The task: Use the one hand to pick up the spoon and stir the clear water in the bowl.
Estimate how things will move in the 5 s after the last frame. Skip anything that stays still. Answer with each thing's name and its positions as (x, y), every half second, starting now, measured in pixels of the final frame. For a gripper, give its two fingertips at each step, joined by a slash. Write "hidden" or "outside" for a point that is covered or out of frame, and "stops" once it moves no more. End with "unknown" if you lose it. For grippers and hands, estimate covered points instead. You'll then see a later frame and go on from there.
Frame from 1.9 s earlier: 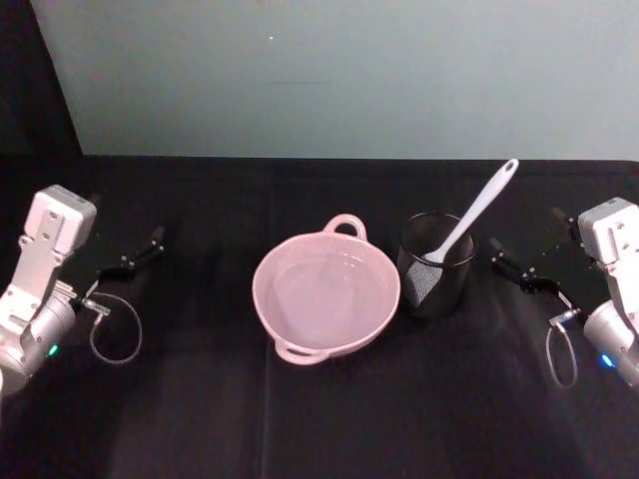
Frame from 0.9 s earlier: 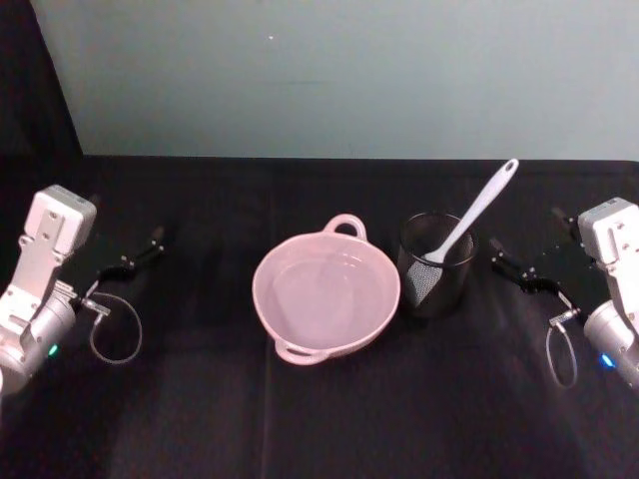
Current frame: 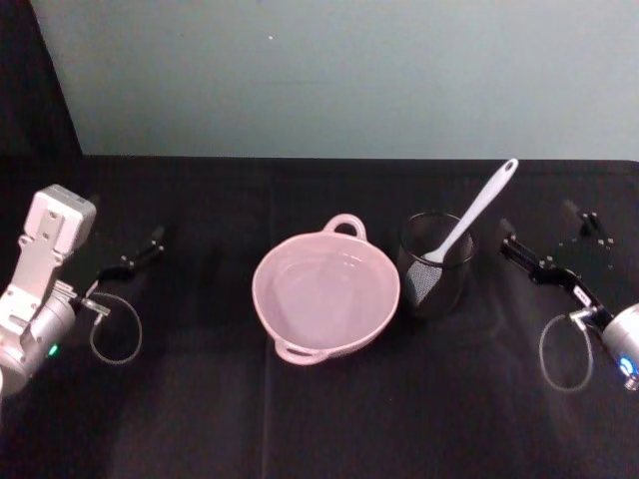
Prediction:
white spatula spoon: (458, 235) (458, 235) (458, 235) (457, 235) (456, 229) (457, 214) (457, 199) (457, 194) (453, 184) (398, 186) (334, 199)
robot's right gripper: (501, 228)/(562, 208) (479, 180)/(523, 185) (467, 166)/(502, 179) (476, 165)/(496, 175) (486, 166)/(491, 168) (479, 135)/(486, 134) (453, 114)/(460, 111) (453, 114)/(459, 111) (452, 108)/(459, 105) (379, 83)/(386, 78) (306, 132)/(312, 126)

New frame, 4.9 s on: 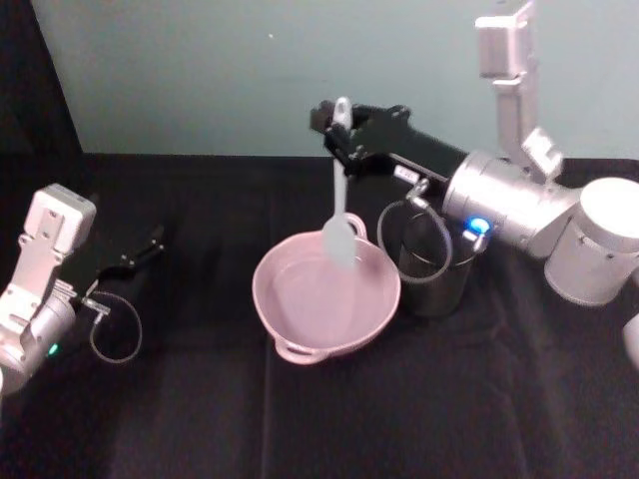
white spatula spoon: (339, 191) (319, 216) (307, 225) (309, 234) (328, 243) (335, 244) (330, 235) (325, 226) (345, 239) (334, 257) (301, 253)
robot's right gripper: (314, 121)/(320, 116) (287, 182)/(293, 176) (267, 186)/(273, 181) (295, 155)/(301, 151) (324, 168)/(330, 164) (295, 195)/(301, 190) (259, 189)/(265, 184) (292, 161)/(298, 156) (326, 171)/(332, 167) (303, 195)/(309, 190) (263, 190)/(269, 185)

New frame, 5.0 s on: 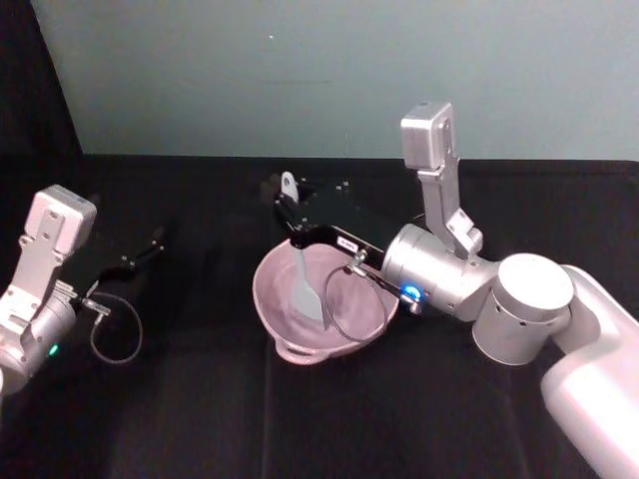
white spatula spoon: (301, 254) (305, 233) (340, 224) (340, 244) (299, 249) (308, 226) (328, 226) (345, 241) (305, 244) (305, 223) (318, 234)
robot's right gripper: (264, 191)/(270, 186) (272, 166)/(278, 161) (314, 157)/(320, 153) (316, 177)/(323, 172) (272, 183)/(279, 178) (277, 158)/(283, 154) (323, 148)/(329, 144) (326, 173)/(332, 169) (281, 177)/(287, 172) (280, 154)/(286, 150) (319, 148)/(326, 144)

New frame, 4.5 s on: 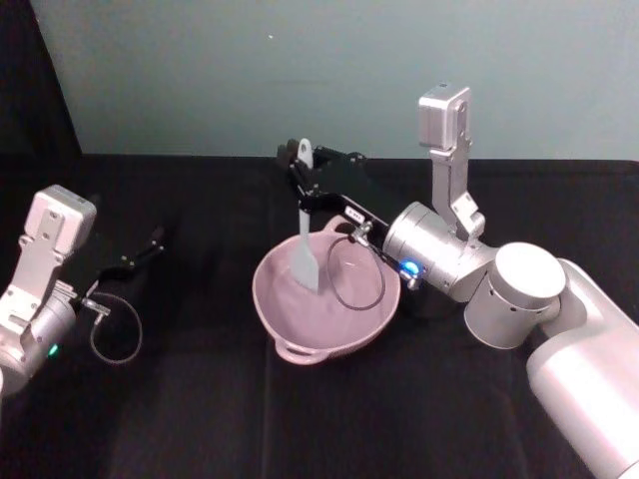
white spatula spoon: (305, 223) (318, 234) (332, 246) (313, 249) (307, 230) (319, 221) (330, 222) (333, 205) (350, 182) (430, 152) (465, 192)
robot's right gripper: (280, 154)/(286, 150) (319, 148)/(326, 144) (330, 171)/(336, 167) (283, 186)/(289, 181) (274, 160)/(280, 156) (317, 143)/(324, 140) (315, 152)/(322, 148) (306, 151)/(312, 147) (327, 96)/(334, 92) (426, 64)/(434, 61) (468, 112)/(475, 110)

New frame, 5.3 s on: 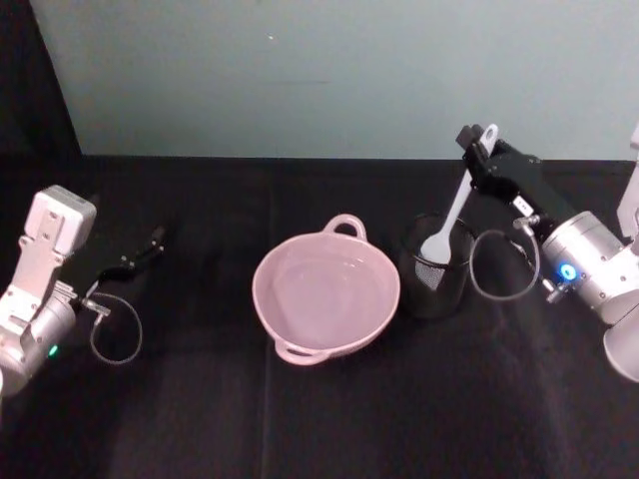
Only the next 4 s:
white spatula spoon: (453, 215) (446, 228) (453, 237) (456, 237) stops
robot's right gripper: (463, 134)/(469, 133) (462, 152)/(468, 152) (475, 164)/(480, 165) (482, 178)/(503, 184) (503, 209)/(540, 219) (510, 221)/(560, 221) (482, 227)/(539, 203) stops

